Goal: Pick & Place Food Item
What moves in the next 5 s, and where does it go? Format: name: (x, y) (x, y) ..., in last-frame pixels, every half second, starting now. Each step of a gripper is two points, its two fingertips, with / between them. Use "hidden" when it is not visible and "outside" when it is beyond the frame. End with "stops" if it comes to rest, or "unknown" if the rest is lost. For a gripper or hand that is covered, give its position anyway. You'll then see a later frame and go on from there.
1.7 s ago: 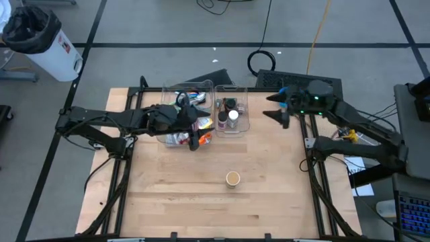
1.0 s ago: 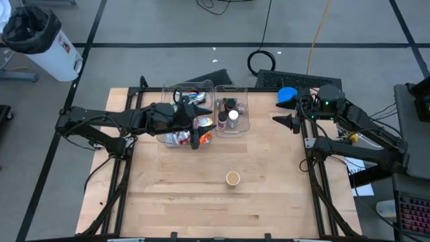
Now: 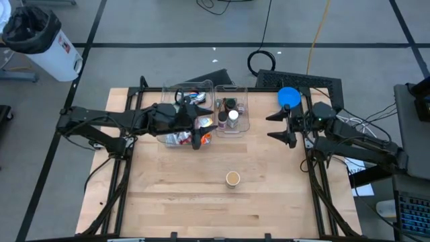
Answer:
robot's left gripper: (214, 111)/(218, 125) (216, 117)/(218, 130) (220, 137)/(220, 152) (226, 128)/(226, 144) (225, 128)/(226, 144) (225, 129)/(225, 144) (225, 130)/(225, 145) (224, 130)/(225, 145) (224, 150)/(221, 166) (236, 177)/(234, 192) (237, 170)/(238, 184)
robot's right gripper: (270, 130)/(268, 115) (269, 130)/(268, 114) (273, 136)/(269, 120) (272, 137)/(269, 121) (273, 132)/(272, 116) (279, 135)/(276, 118) (280, 136)/(278, 120) (276, 137)/(274, 122) stops

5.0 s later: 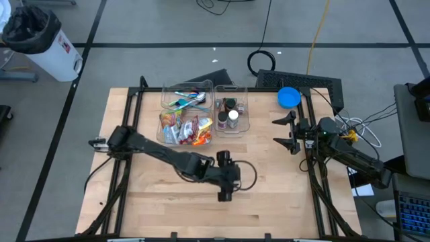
small tan-topped jar: (232, 179) (232, 179) (234, 178) (234, 164) (229, 117) (233, 118) (234, 121) stops
robot's left gripper: (237, 170)/(238, 184) (235, 169)/(236, 188) (234, 171)/(235, 187) (234, 160)/(235, 173) (225, 106)/(229, 118) (230, 115)/(233, 126) (231, 118)/(235, 128) (230, 118)/(235, 131) (227, 103)/(231, 118) (173, 83)/(178, 101) (170, 109)/(174, 125)

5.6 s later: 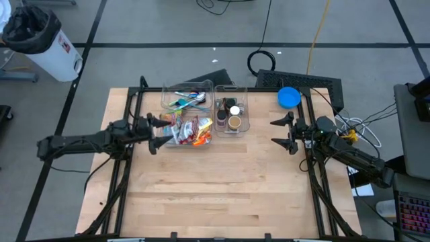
robot's left gripper: (172, 123)/(174, 136) (166, 125)/(166, 140) stops

